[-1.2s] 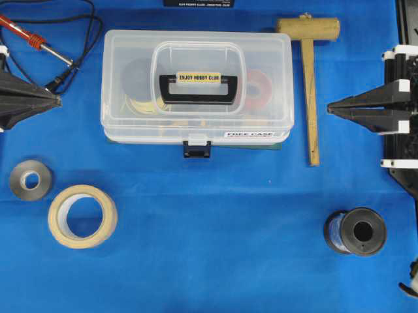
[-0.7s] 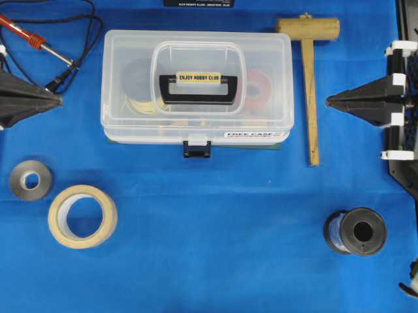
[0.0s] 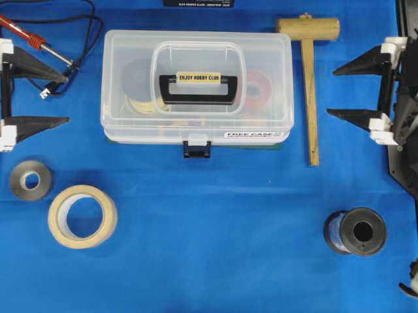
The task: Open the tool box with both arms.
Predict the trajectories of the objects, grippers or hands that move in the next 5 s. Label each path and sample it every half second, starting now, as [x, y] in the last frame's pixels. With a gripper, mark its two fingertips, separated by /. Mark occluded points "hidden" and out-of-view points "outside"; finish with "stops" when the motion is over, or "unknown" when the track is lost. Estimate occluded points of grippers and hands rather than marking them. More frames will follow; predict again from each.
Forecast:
clear plastic tool box: [197, 87] [197, 87] [197, 87] [197, 87] [198, 84] [197, 80] [197, 76] [199, 72] stops
robot's left gripper: [68, 75]/[70, 126] [93, 78]/[99, 124] [102, 71]/[109, 116] [101, 68]/[108, 113] [93, 54]/[102, 103] [90, 45]/[100, 92] [87, 20]/[102, 69] outside/[105, 37] outside/[108, 17] outside/[106, 1] outside
robot's right gripper: [329, 115]/[338, 71] [307, 108]/[319, 67] [289, 103]/[300, 63] [287, 102]/[298, 61] [293, 93]/[305, 50] [293, 89]/[306, 45] [296, 67]/[313, 24] [300, 32]/outside [302, 11]/outside outside outside

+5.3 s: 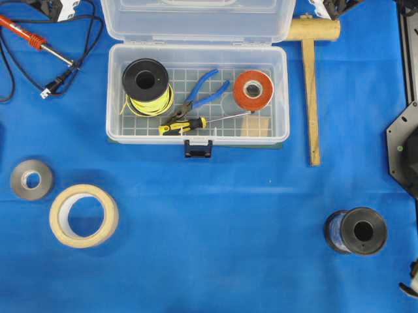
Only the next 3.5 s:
robot's left gripper: outside outside outside outside/[97, 45] [104, 68]/[107, 119] [76, 71]/[78, 123] [52, 82]/[54, 131] [51, 84]/[53, 133]
robot's right gripper: outside outside outside [286, 37]/outside [270, 121]/[275, 73] [316, 121]/[321, 72] [337, 131]/[343, 86] [335, 133]/[340, 89]

